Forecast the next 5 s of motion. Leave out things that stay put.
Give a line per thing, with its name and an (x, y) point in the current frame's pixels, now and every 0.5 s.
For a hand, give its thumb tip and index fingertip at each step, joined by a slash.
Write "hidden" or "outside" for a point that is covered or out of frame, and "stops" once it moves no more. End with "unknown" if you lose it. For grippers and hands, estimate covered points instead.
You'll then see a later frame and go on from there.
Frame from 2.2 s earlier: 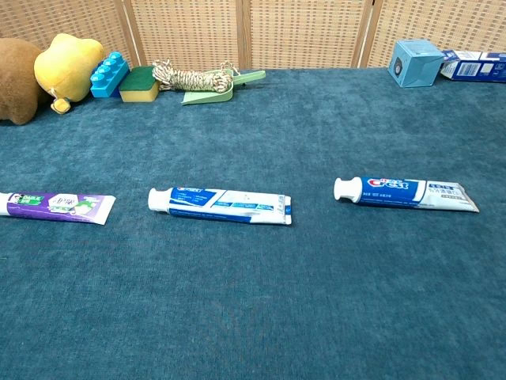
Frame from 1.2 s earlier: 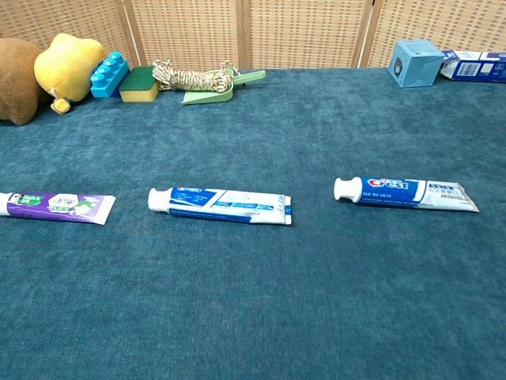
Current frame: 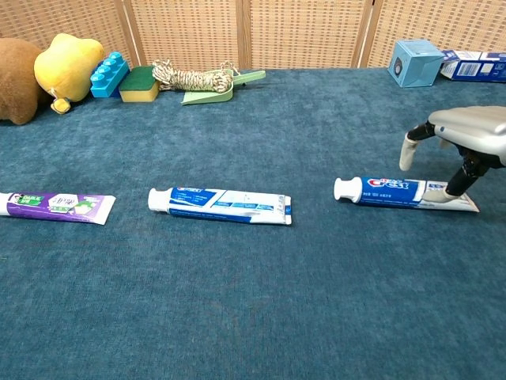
blue and white Crest toothpaste tube: (406, 194) (406, 194) (400, 192) (394, 185) (400, 175) (407, 174) (357, 188) (316, 192) (308, 193) stops
left robot hand: outside outside outside outside outside (41, 127)/(81, 85) (135, 147)/(176, 110) (177, 172)/(221, 133) (193, 173)/(233, 137) (203, 174)/(238, 143) (207, 169)/(238, 146)
right robot hand: (424, 196)/(404, 168) (422, 205)/(406, 177) (409, 206)/(396, 178) (397, 196)/(390, 169) (402, 186)/(397, 156) (412, 188)/(404, 151) (361, 200)/(354, 162) (322, 205)/(316, 169) (313, 205)/(308, 169) stops

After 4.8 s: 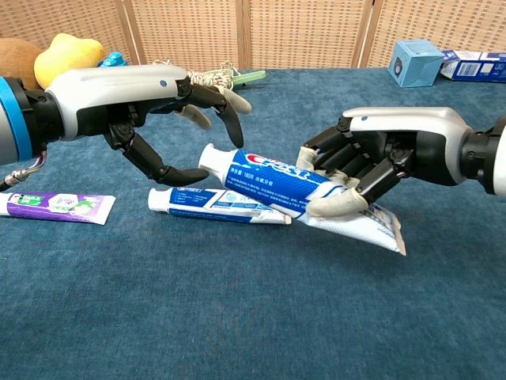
blue and white Crest toothpaste tube: (303, 195) (309, 193) (310, 187) (308, 175) (307, 164) (307, 156) (309, 146) (309, 135) (305, 131) stops
left robot hand: (208, 173)/(240, 146) (206, 162)/(234, 148) (203, 160)/(231, 148) (202, 157)/(231, 138) (201, 151)/(227, 132) (201, 147)/(226, 129) (200, 142)/(228, 121) (197, 135)/(225, 113) (201, 132)/(231, 103) (207, 131)/(230, 99) (211, 124)/(228, 97)
right robot hand: (308, 208)/(303, 170) (314, 206)/(309, 169) (314, 198)/(311, 164) (312, 185)/(310, 153) (311, 172)/(311, 142) (314, 161)/(316, 134) (316, 150)/(321, 124) (317, 136)/(323, 112) (312, 133)/(320, 110) (312, 133)/(321, 110) (315, 138)/(324, 113)

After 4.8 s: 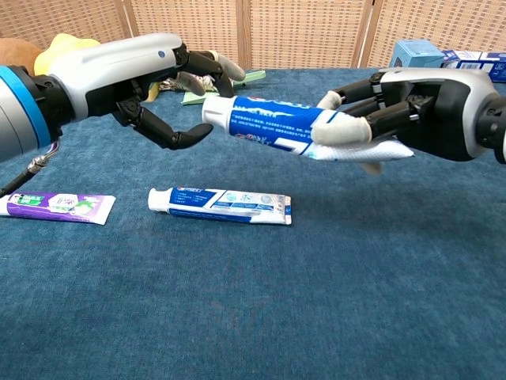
blue and white Crest toothpaste tube: (306, 129) (307, 135) (312, 143) (315, 151) (346, 140) (417, 118) (470, 120) (457, 153) (449, 173) stops
left robot hand: (212, 126)/(229, 97) (209, 122)/(226, 98) (202, 120)/(214, 110) (198, 117)/(211, 113) (127, 85)/(161, 55) outside outside outside outside outside outside
right robot hand: (313, 134)/(322, 110) (318, 143)/(327, 116) (320, 150)/(329, 123) (320, 157)/(329, 130) (349, 147)/(358, 120) (420, 124)/(429, 100) (478, 126)/(486, 101) (466, 119)/(465, 80) (459, 115)/(452, 67) outside outside

